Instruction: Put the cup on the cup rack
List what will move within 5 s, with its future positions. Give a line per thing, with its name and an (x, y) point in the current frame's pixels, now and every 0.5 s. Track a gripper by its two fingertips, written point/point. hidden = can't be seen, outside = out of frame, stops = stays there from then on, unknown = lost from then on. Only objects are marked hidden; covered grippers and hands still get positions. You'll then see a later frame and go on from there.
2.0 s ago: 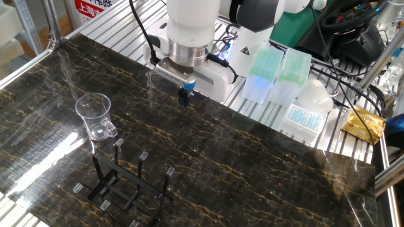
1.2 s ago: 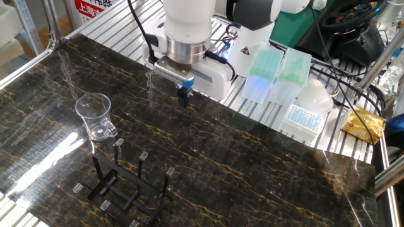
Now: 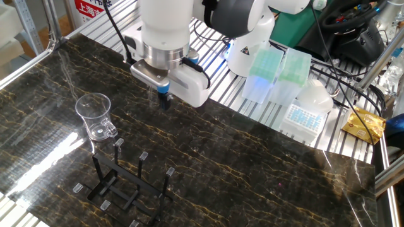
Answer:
gripper: (166, 108)/(166, 108) (164, 111)/(164, 111) (162, 111)/(162, 111) (160, 111)/(160, 111) (161, 110)/(161, 110) (160, 110)/(160, 110) (149, 113)/(149, 113) (145, 114)/(145, 114) (125, 109)/(125, 109) (113, 105)/(113, 105) (112, 107)/(112, 107)

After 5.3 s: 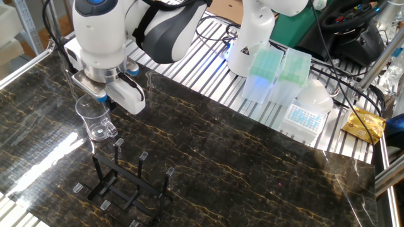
gripper: (112, 108)/(112, 108) (112, 107)/(112, 107) (111, 107)/(111, 107) (107, 106)/(107, 106) (99, 103)/(99, 103) (100, 106)/(100, 106) (101, 108)/(101, 108) (106, 113)/(106, 113) (113, 114)/(113, 114) (128, 118)/(128, 118) (132, 118)/(132, 118)

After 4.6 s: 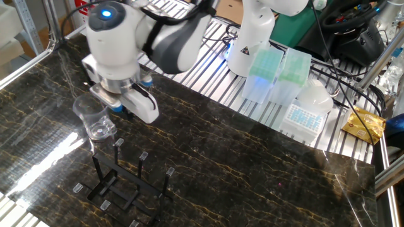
clear plastic cup with handle: (94, 117) (98, 118) (96, 117) (96, 117) (96, 117) (96, 117) (103, 118) (120, 120) (123, 115) (126, 110) (126, 110)
gripper: (128, 118)/(128, 118) (132, 118)/(132, 118) (127, 114)/(127, 114) (110, 106)/(110, 106) (100, 104)/(100, 104) (103, 109)/(103, 109) (115, 107)/(115, 107) (129, 108)/(129, 108) (140, 104)/(140, 104) (139, 102)/(139, 102) (128, 105)/(128, 105)

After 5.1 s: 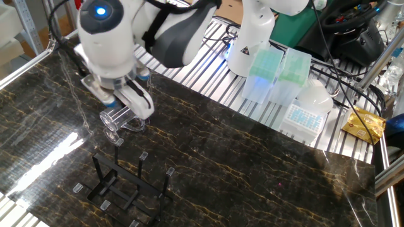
gripper: (124, 105)/(124, 105) (114, 104)/(114, 104) (114, 104)/(114, 104) (114, 104)/(114, 104) (114, 104)/(114, 104) (95, 101)/(117, 118) (87, 109)/(108, 125) (88, 108)/(108, 125) (91, 110)/(110, 127) (93, 110)/(111, 128) (95, 109)/(112, 127)

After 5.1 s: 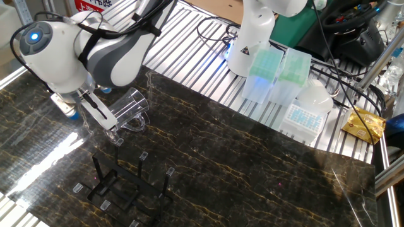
gripper: (95, 109)/(112, 127) (96, 110)/(112, 127) (98, 112)/(113, 130) (99, 113)/(114, 130) (98, 112)/(114, 129) (99, 115)/(115, 132) (101, 114)/(117, 132) stops

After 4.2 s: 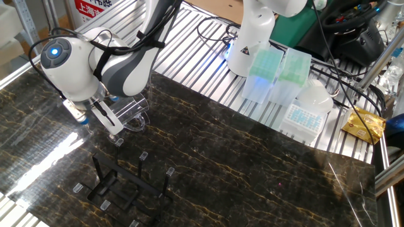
clear plastic cup with handle: (126, 110) (126, 110) (126, 110) (126, 110) (126, 110) (126, 110) (126, 110) (126, 106) (126, 100) (127, 93) (128, 87)
gripper: (102, 114)/(118, 131) (103, 114)/(118, 132) (104, 115)/(119, 132) (104, 114)/(120, 131) (104, 115)/(120, 131) (104, 115)/(120, 131) (104, 115)/(120, 131) (105, 114)/(118, 128) (103, 107)/(117, 122) (101, 98)/(115, 115) (100, 91)/(112, 109)

